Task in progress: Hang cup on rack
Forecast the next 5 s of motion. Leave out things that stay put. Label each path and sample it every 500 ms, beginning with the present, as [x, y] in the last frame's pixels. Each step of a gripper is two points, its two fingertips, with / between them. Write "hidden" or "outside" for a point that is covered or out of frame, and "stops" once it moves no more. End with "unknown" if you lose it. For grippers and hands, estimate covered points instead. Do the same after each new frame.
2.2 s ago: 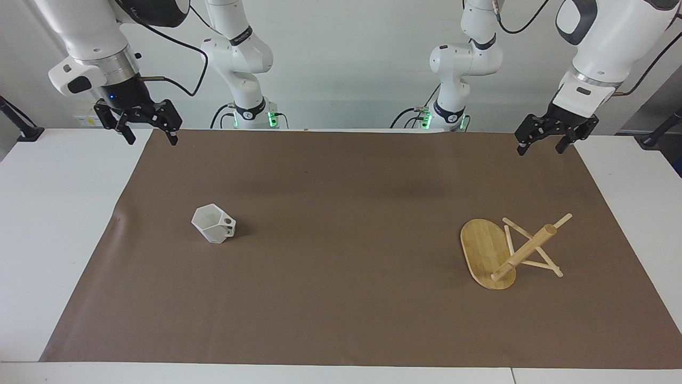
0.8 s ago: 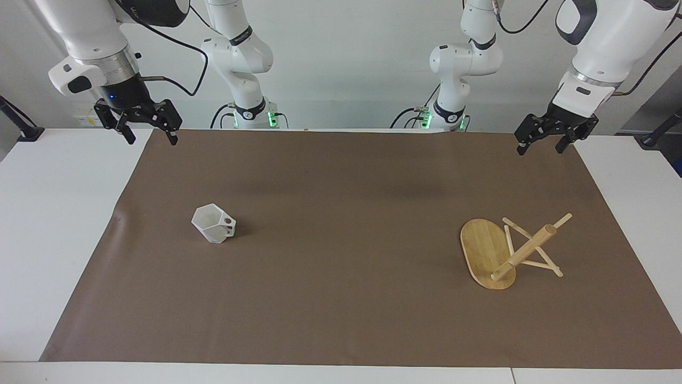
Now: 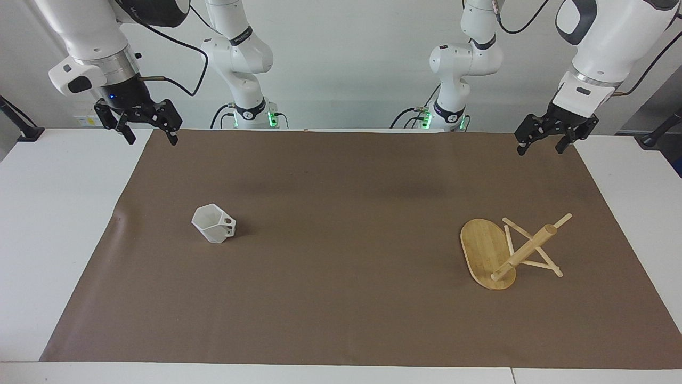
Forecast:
robot's right gripper: [134, 141]/[173, 142] [134, 141]/[173, 142] [134, 141]/[173, 142] [134, 141]/[173, 142] [133, 142]/[172, 143] [131, 151]/[171, 152] [141, 173]/[179, 174] [158, 198]/[192, 198] [168, 220]/[201, 218] [174, 222]/[206, 219] [178, 220]/[209, 217]

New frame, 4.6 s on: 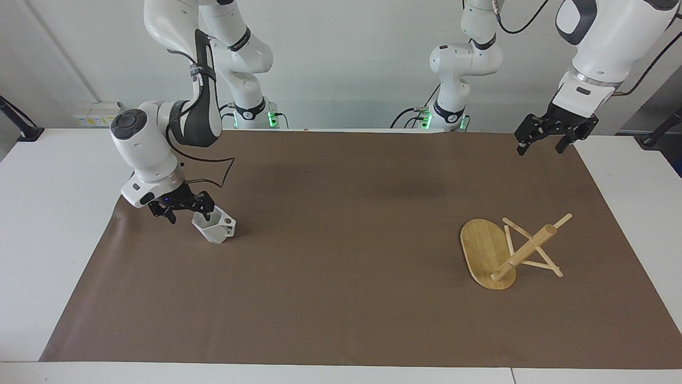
white hexagonal cup: [214, 223] [214, 223] [214, 223] [214, 223] [214, 223] [214, 223] [213, 223] [215, 224] [239, 222] [291, 206] [342, 181]
robot's left gripper: [522, 152]/[558, 149] [522, 152]/[558, 149] [522, 152]/[558, 149] [522, 152]/[558, 149] [522, 152]/[558, 149] [522, 152]/[558, 149] [522, 152]/[558, 149] [522, 152]/[558, 149] [522, 152]/[558, 149] [497, 152]/[525, 147] [456, 150]/[469, 138]
robot's right gripper: [175, 221]/[207, 219] [177, 219]/[209, 217] [177, 217]/[207, 218] [179, 217]/[206, 220] [186, 219]/[204, 221] [193, 220]/[199, 221] [195, 220]/[197, 220] [196, 220]/[197, 220] [218, 222]/[219, 222] [273, 206]/[274, 206] [323, 182]/[324, 181]

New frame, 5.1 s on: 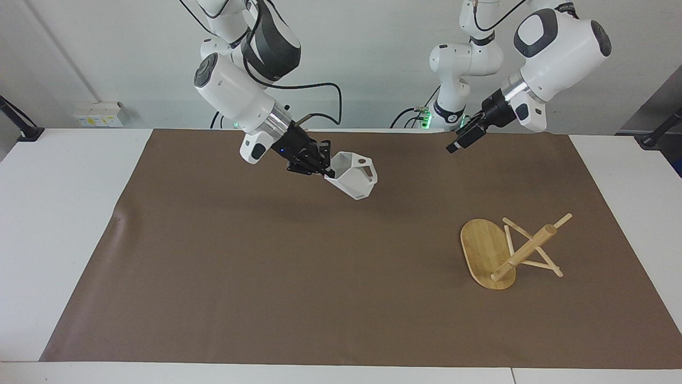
white hexagonal cup: [352, 175] [384, 163] [402, 156] [412, 151] [416, 148] [418, 147] [416, 148] [416, 148] [418, 152] [426, 168] [437, 193]
robot's left gripper: [450, 150]/[459, 135] [442, 169]/[438, 148] [440, 182]/[431, 157] [435, 184]/[427, 160] [433, 180]/[425, 156] [429, 176]/[424, 152] [426, 173]/[423, 155] [427, 173]/[424, 156] [429, 175]/[425, 156] [442, 187]/[436, 168] [458, 207]/[445, 187]
robot's right gripper: [332, 177]/[333, 176] [364, 165]/[365, 164] [381, 158]/[382, 158] [391, 152]/[392, 151] [394, 150]/[395, 149] [395, 149]/[396, 148] [394, 150]/[395, 149] [395, 149]/[398, 147] [386, 151]/[406, 140] [380, 152]/[408, 136] [373, 156]/[401, 141]

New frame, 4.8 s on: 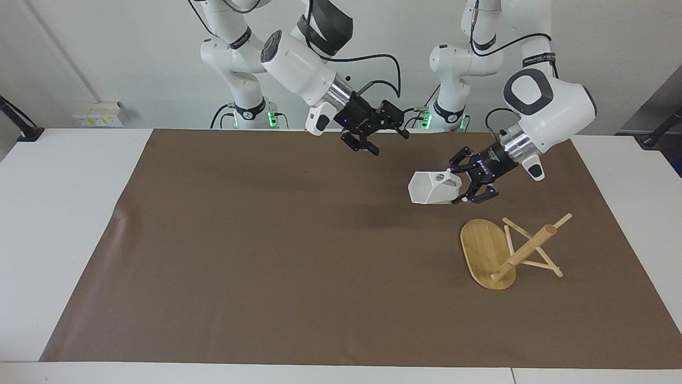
white hexagonal cup: [435, 188] [442, 202] [463, 212] [475, 223] [478, 228] [484, 230] [491, 235] [496, 238] [502, 241] [505, 243] [507, 245]
robot's left gripper: [454, 202]/[443, 182] [462, 209]/[447, 190] [484, 214]/[466, 197] [496, 221]/[474, 206] [493, 226]/[471, 211] [499, 227]/[476, 214] [505, 230]/[481, 217] [508, 233]/[484, 221] [513, 235]/[489, 224] [515, 235]/[490, 224] [528, 234]/[495, 220]
robot's right gripper: [379, 153]/[406, 137] [334, 178]/[363, 166] [243, 205]/[277, 199] [179, 204]/[216, 201] [161, 179]/[197, 177] [154, 158]/[191, 156] [152, 151]/[189, 149] [156, 151]/[193, 148] [163, 149]/[201, 146] [149, 148]/[187, 146] [146, 148]/[184, 146]

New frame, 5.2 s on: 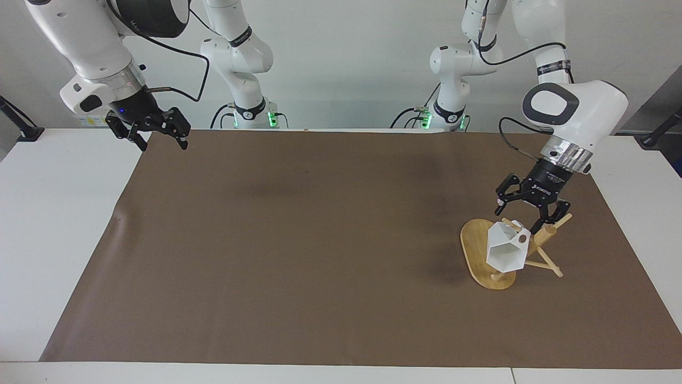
robot's left gripper: [532, 232]/[499, 216] [533, 212]/[500, 191] [555, 193]/[522, 170] [562, 186]/[545, 162] [540, 175]/[546, 155] [538, 163]/[560, 150] [536, 150]/[571, 147] [532, 149]/[568, 147] [530, 141]/[567, 140] [528, 140]/[565, 140] [524, 143]/[560, 142]
robot's right gripper: [146, 148]/[184, 147] [134, 152]/[173, 152] [126, 153]/[166, 154] stops

